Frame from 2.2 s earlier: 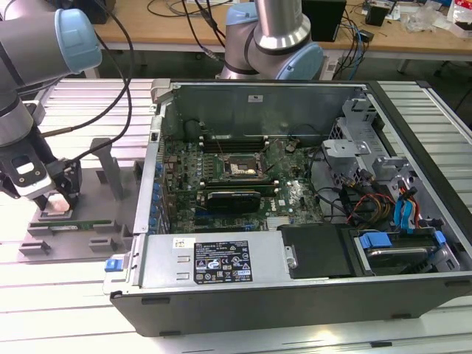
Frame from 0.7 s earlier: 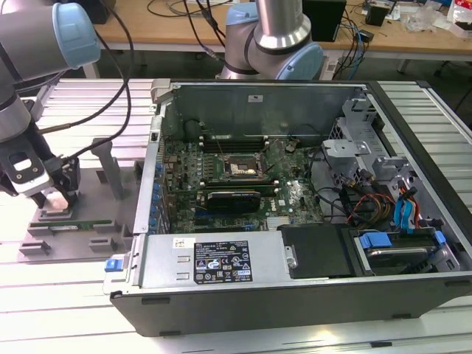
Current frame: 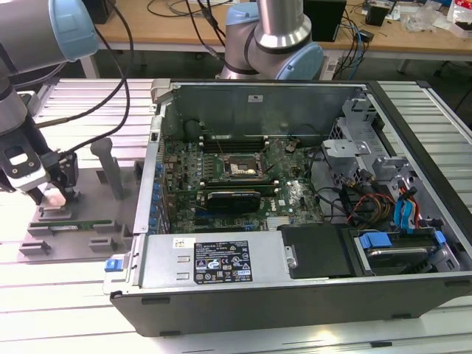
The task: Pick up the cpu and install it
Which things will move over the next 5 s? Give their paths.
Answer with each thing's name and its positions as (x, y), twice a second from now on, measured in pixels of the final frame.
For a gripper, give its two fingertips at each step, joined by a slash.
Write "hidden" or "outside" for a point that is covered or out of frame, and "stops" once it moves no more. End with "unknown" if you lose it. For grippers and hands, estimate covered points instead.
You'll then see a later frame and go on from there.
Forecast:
silver square CPU: (55, 198) (54, 197) (52, 196) (51, 195) (50, 194) (49, 192) (48, 191) (46, 190) (45, 189) (43, 186) (40, 184)
gripper: (72, 200)/(47, 203) (71, 199)/(46, 202) (70, 198)/(45, 201) (70, 197)/(44, 200) (69, 196)/(43, 199) (68, 195)/(42, 197) (67, 194)/(41, 196) (66, 192)/(40, 195) (65, 191)/(39, 194) (64, 189)/(37, 192) (62, 186)/(35, 189)

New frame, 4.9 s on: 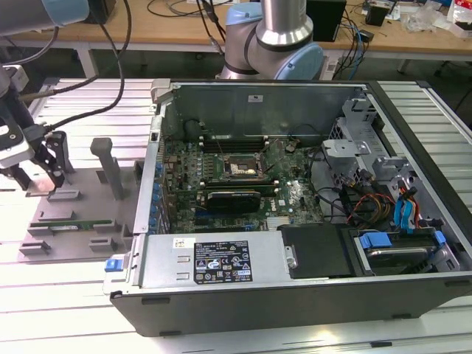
silver square CPU: (41, 184) (39, 182) (37, 180) (35, 178) (33, 176) (31, 174) (29, 172) (28, 169) (27, 165) (26, 161) (26, 159)
gripper: (62, 187)/(35, 189) (60, 184)/(33, 187) (59, 182)/(31, 185) (57, 180)/(29, 183) (56, 179)/(27, 181) (54, 177)/(26, 180) (53, 175)/(24, 178) (51, 173)/(22, 176) (49, 170)/(19, 173) (48, 165)/(19, 168) (48, 158)/(18, 161)

